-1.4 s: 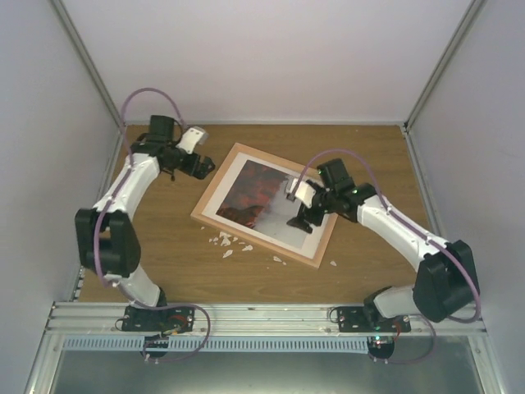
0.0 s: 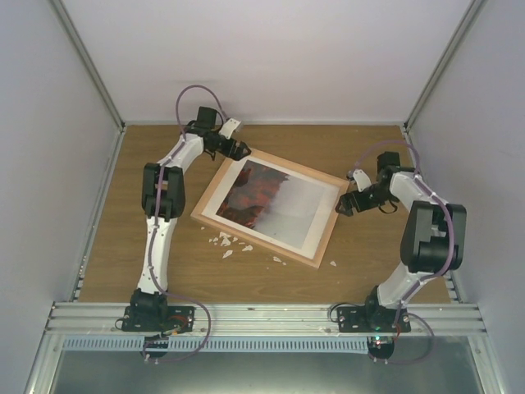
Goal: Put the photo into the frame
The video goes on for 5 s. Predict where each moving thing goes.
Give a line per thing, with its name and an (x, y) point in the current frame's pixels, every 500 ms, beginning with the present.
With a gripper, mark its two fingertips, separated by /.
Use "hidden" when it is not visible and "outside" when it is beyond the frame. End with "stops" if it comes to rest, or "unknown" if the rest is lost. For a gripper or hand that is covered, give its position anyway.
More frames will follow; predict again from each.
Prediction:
wooden picture frame with photo: (272, 201) (272, 201) (275, 203) (280, 206) (284, 209) (283, 209) (281, 209) (279, 210) (276, 210) (272, 210) (268, 209)
robot's left gripper: (234, 143)/(250, 152) (220, 162)/(234, 170) (217, 181)/(230, 191) (216, 208)/(225, 222) (208, 171)/(220, 186) (213, 147)/(228, 159) (238, 154)/(251, 167) (240, 181)/(249, 192) (224, 212)/(233, 225) (220, 204)/(229, 214) (216, 203)/(227, 212)
robot's right gripper: (337, 210)/(358, 203) (332, 210)/(351, 209) (329, 194)/(346, 195) (313, 160)/(329, 158) (327, 163)/(346, 153) (338, 234)/(352, 216) (348, 267)/(360, 248) (339, 243)/(352, 229) (320, 198)/(333, 186) (314, 200)/(325, 189) (311, 224)/(321, 214)

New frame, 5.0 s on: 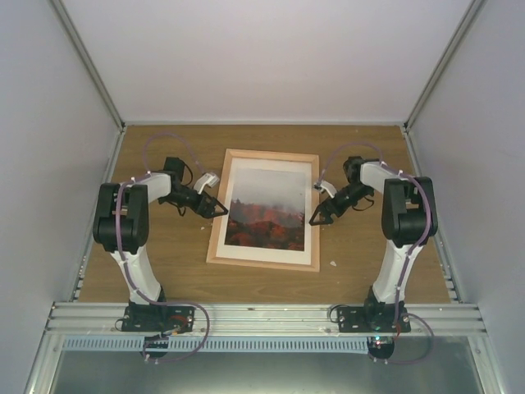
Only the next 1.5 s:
robot's left gripper: (216, 203)/(227, 212) (211, 200)/(224, 209) (170, 123)/(191, 135) (138, 167)/(159, 165)
robot's right gripper: (310, 224)/(320, 214) (308, 216)/(319, 207) (345, 148)/(363, 134) (369, 176)/(390, 170)

